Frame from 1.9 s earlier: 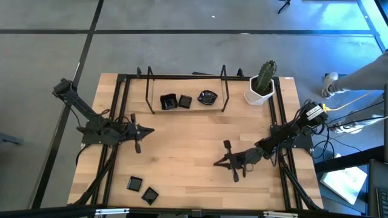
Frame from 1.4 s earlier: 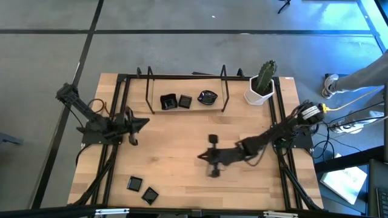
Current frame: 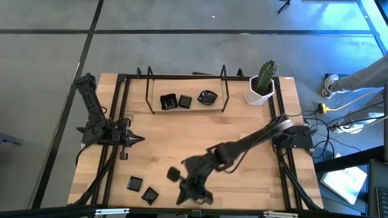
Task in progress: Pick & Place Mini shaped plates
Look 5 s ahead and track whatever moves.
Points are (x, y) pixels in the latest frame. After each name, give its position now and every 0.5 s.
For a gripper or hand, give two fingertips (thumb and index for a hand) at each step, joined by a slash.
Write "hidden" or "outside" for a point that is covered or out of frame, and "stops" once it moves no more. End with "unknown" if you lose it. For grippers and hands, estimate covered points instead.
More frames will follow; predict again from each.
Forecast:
small black square plate: (135, 184) (135, 184) (135, 184) (135, 184) (135, 184) (135, 184) (135, 184) (135, 184) (134, 183) (146, 172) (168, 139)
robot's left gripper: (145, 139)/(145, 140) (145, 140)/(145, 140) (145, 136)/(145, 136) (148, 160)/(148, 160) (140, 199)/(140, 200) (136, 193)/(135, 200) (133, 186)/(131, 193) (133, 187)/(132, 191) (132, 189)/(132, 189) (134, 181)/(134, 181) (168, 143)/(168, 143)
robot's right gripper: (176, 205)/(176, 204) (200, 166)/(200, 166) (211, 158)/(211, 158) stops

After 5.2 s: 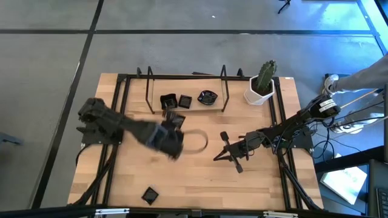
human hand: outside outside outside outside outside outside (363, 40)/(365, 42) (318, 41)/(323, 44) (324, 44)/(330, 48) outside outside
robot's left gripper: (174, 126)/(174, 126) (182, 108)/(182, 109) (186, 106)/(186, 107) (185, 104)/(185, 104) (184, 103)/(184, 103) (183, 105)/(183, 105) (183, 104)/(183, 107) (184, 102)/(183, 108) (185, 104)/(184, 110) stops

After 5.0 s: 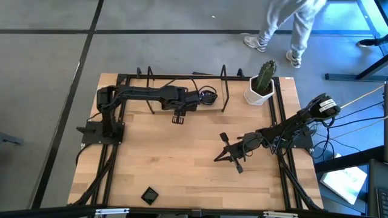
robot's left gripper: (184, 105)/(183, 110) (183, 101)/(183, 107) (182, 102)/(182, 103) (183, 104)/(183, 105) (184, 103)/(183, 107) (185, 103)/(185, 106) (184, 105)/(184, 105) (181, 102)/(181, 102) (164, 143)/(164, 143) (146, 181)/(146, 182) (149, 199)/(147, 206)

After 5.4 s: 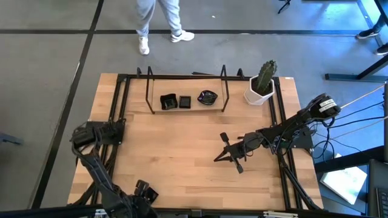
small black square plate: (150, 196) (149, 195) (154, 189) hidden hidden hidden hidden hidden hidden hidden hidden
human hand: outside outside (209, 1)/(207, 4) (216, 1)/(214, 4) (225, 1)/(223, 4) (233, 1)/(231, 4) (233, 1)/(231, 4) (230, 2)/(228, 5) (227, 3)/(226, 6) (230, 2)/(229, 5) (233, 2)/(231, 5)
robot's left gripper: (147, 199)/(144, 206) (148, 197)/(146, 202) (148, 193)/(148, 193) (170, 159)/(170, 159) (185, 110)/(185, 110) (187, 105)/(187, 105) (186, 103)/(186, 103) (183, 105)/(183, 105) (183, 105)/(183, 105) (183, 104)/(183, 107) (183, 105)/(183, 109)

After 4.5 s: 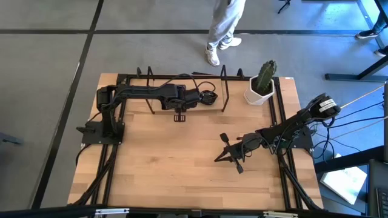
human hand: (230, 2)/(229, 5) (233, 2)/(231, 5) (236, 1)/(234, 4) (237, 1)/(235, 4) (237, 1)/(235, 4) (251, 5)/(248, 8) (268, 13)/(265, 18) (270, 20)/(266, 26) (276, 8)/(272, 13) (301, 4)/(296, 9) outside
robot's left gripper: (183, 104)/(183, 107) (183, 105)/(183, 109) (169, 111)/(169, 112) (152, 120)/(152, 120) (143, 121)/(143, 121) (144, 125)/(144, 125) (148, 121)/(148, 122) (152, 119)/(152, 119) (152, 121)/(152, 121) (152, 118)/(152, 118) (152, 118)/(152, 118)
robot's right gripper: (214, 162)/(214, 162) (214, 162)/(214, 162) (215, 163)/(214, 163) (219, 158)/(218, 158) (243, 132)/(243, 132) (248, 128)/(248, 128) (248, 124)/(248, 124) (245, 125)/(245, 125) stops

